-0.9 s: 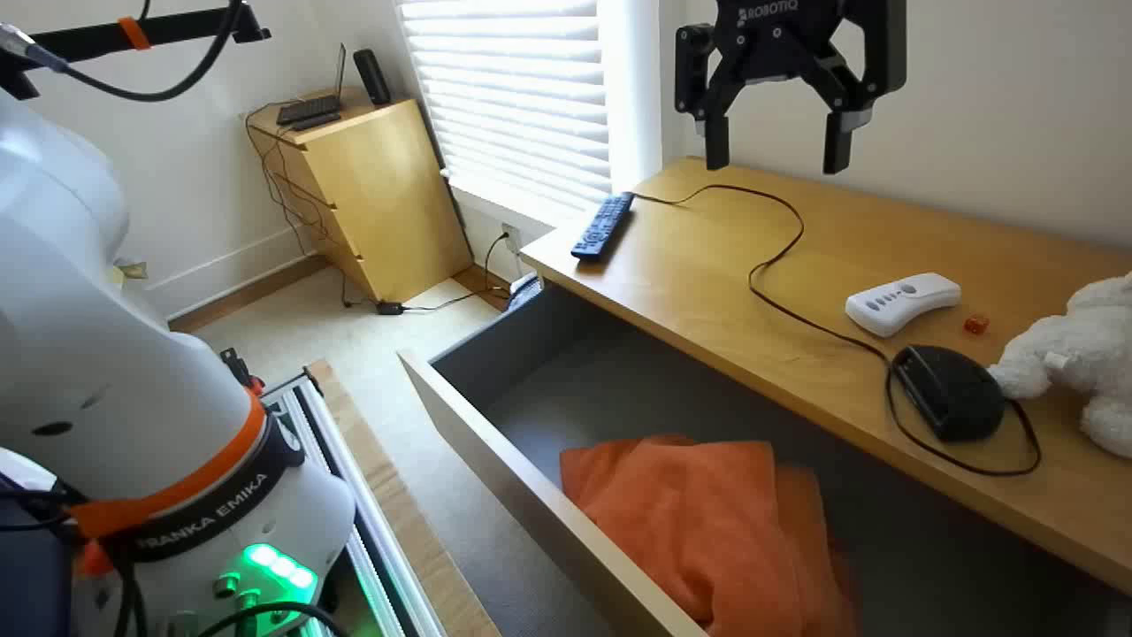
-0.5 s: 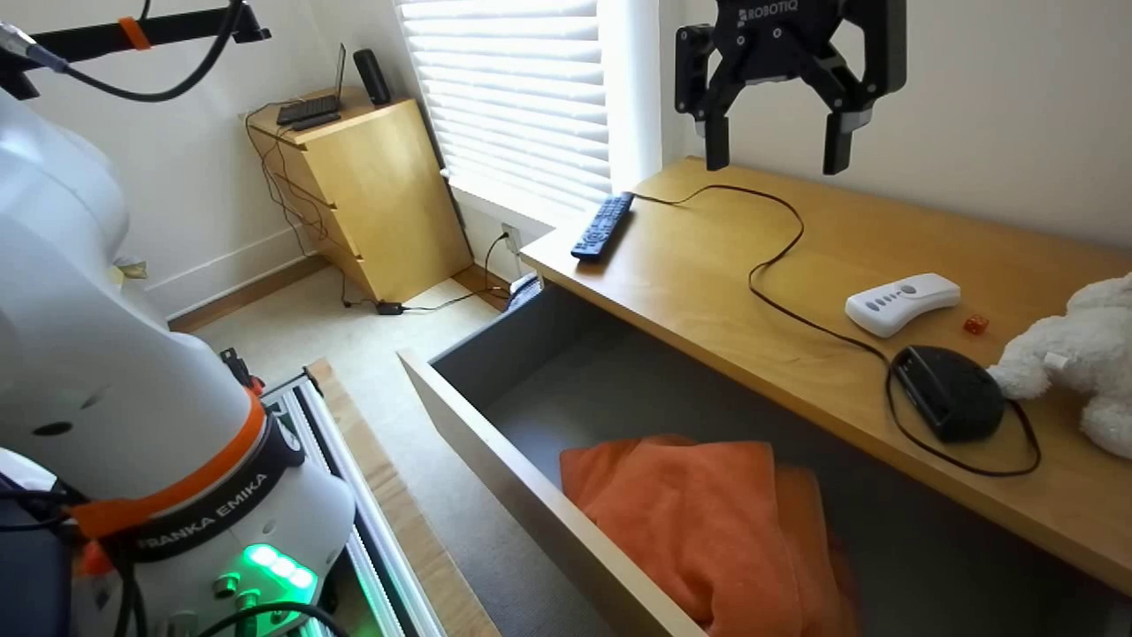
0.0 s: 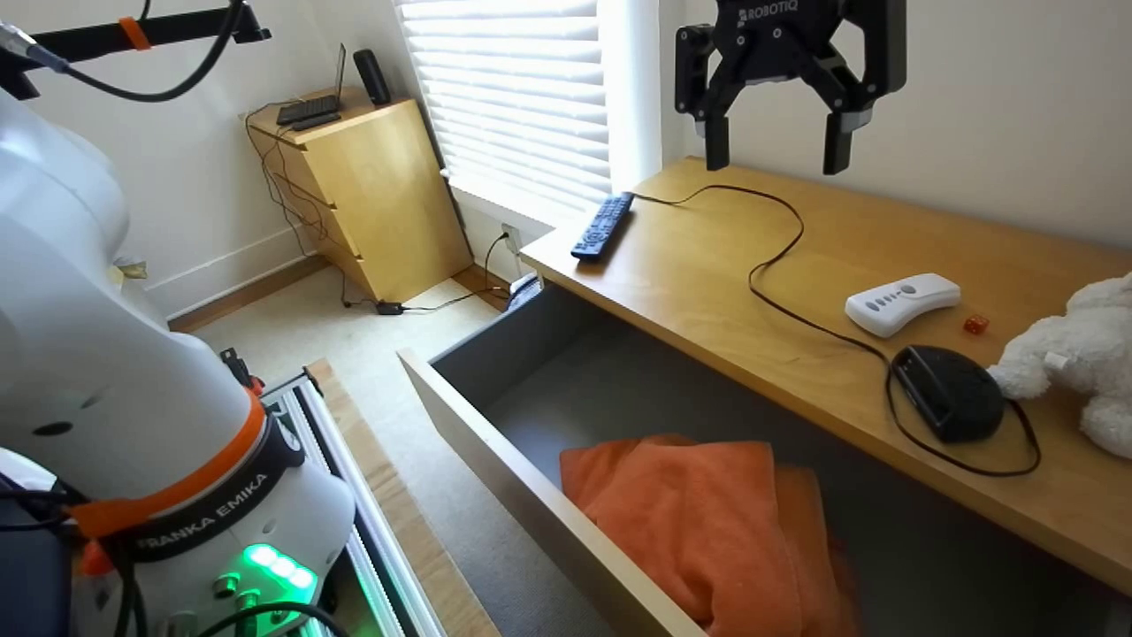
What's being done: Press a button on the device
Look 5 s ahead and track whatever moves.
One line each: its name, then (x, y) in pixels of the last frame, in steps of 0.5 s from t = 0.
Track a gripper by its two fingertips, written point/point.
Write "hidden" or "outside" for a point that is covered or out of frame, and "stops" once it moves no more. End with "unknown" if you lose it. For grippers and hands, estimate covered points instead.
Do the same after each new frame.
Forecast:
gripper: (830, 172)/(722, 169) (837, 179)/(741, 166) (846, 268)/(773, 232) (891, 348)/(844, 309) (936, 353)/(926, 343) (947, 358)/(947, 358) (949, 364)/(949, 364) (948, 367)/(947, 367) (964, 362)/(963, 361) (958, 368)/(958, 367) (956, 369)/(955, 368)

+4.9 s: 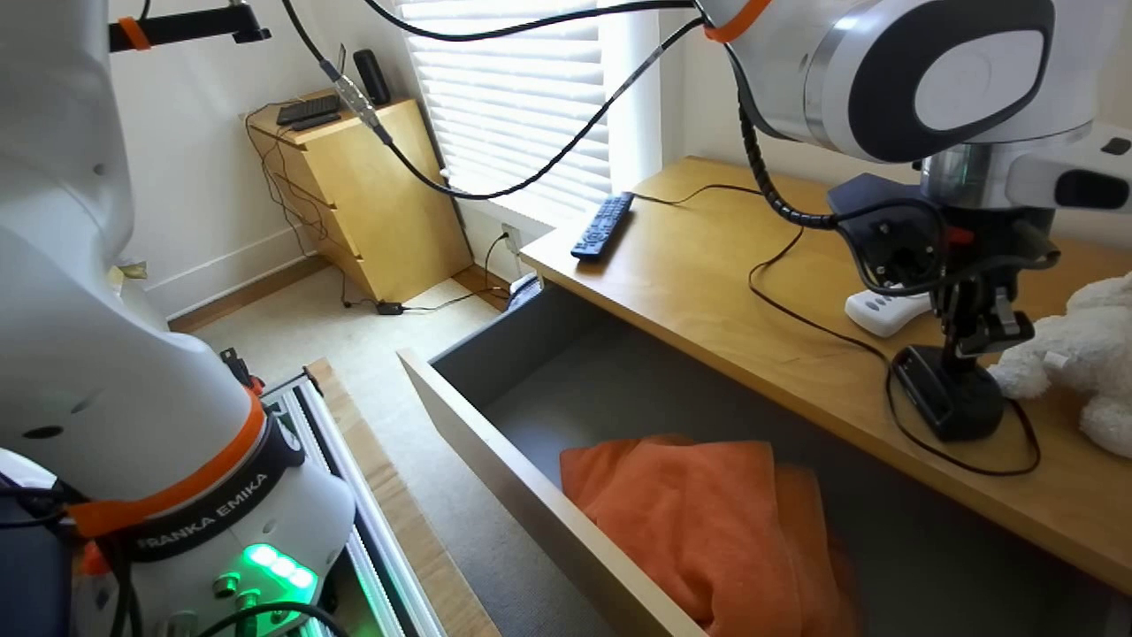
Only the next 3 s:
gripper: (956, 369)/(956, 368) (955, 369)/(955, 369) (960, 369)/(960, 369) (1017, 318)/(1016, 317) (1027, 216)/(971, 192) (1016, 166)/(887, 144) (996, 172)/(865, 153)

